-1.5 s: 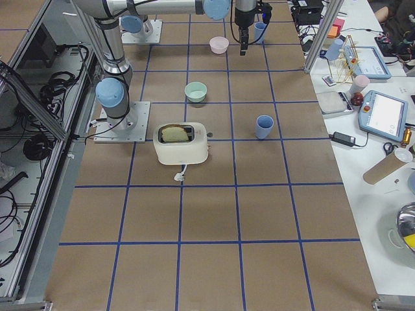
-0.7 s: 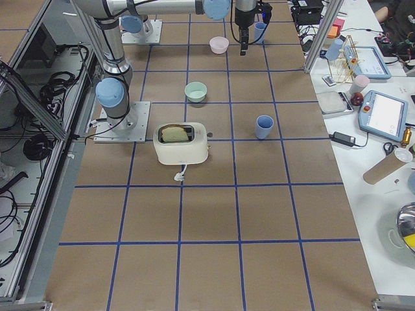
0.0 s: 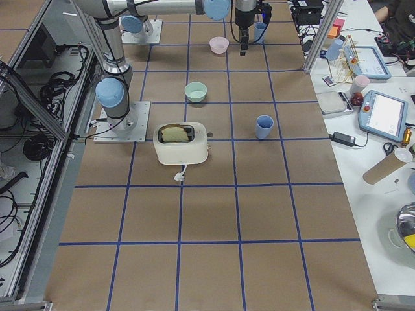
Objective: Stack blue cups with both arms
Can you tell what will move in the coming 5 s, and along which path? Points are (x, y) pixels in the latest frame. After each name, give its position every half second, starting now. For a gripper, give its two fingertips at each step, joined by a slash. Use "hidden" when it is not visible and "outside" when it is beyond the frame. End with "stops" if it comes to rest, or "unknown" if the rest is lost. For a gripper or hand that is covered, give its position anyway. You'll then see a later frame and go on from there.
blue cup: (259, 32) (259, 32) (259, 32) (258, 32) (255, 32) (235, 41) (213, 52) (203, 57) (202, 59) (200, 61) (200, 62)
robot's left gripper: outside/(260, 7) (261, 20)/(262, 28) (260, 26)/(261, 32) (261, 29)/(261, 29) (258, 28)/(258, 29) (234, 47)/(234, 48) (211, 52)/(211, 53) (204, 55)/(204, 55) (204, 57)/(205, 58) (209, 40)/(212, 49) (221, 1)/(225, 9)

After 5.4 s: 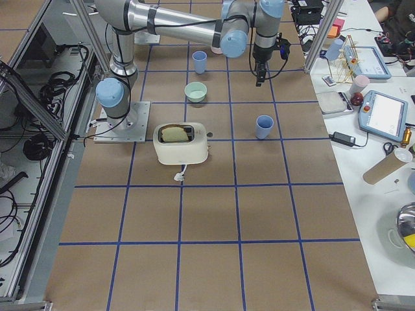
blue cup: (264, 127) (264, 127) (264, 127) (264, 127) (264, 127) (263, 127) (264, 125) (253, 102) (233, 69) (219, 55) (207, 44)
robot's right gripper: (257, 71)/(258, 85) (279, 97)/(282, 112) (286, 107)/(289, 123) (278, 118)/(279, 133) (271, 120)/(273, 135) (267, 124)/(268, 135) (266, 129)/(266, 131) (264, 108)/(264, 109) (236, 69)/(236, 70) (214, 54)/(214, 55) (205, 44)/(205, 44)

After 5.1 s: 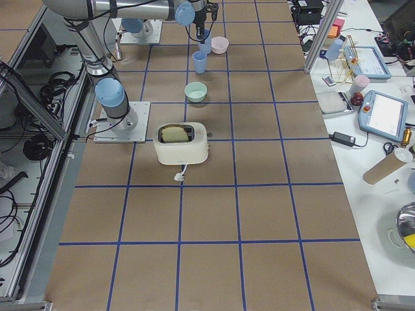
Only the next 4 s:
blue cup: (205, 42) (203, 46) (201, 50) (200, 53) stops
robot's right gripper: (203, 43)/(203, 43) (199, 44)/(199, 45) (199, 48)/(199, 48) (199, 49)/(199, 49) (201, 46)/(201, 52) (213, 39)/(213, 50) (236, 45)/(238, 57) (243, 47)/(245, 60) (240, 42)/(242, 55)

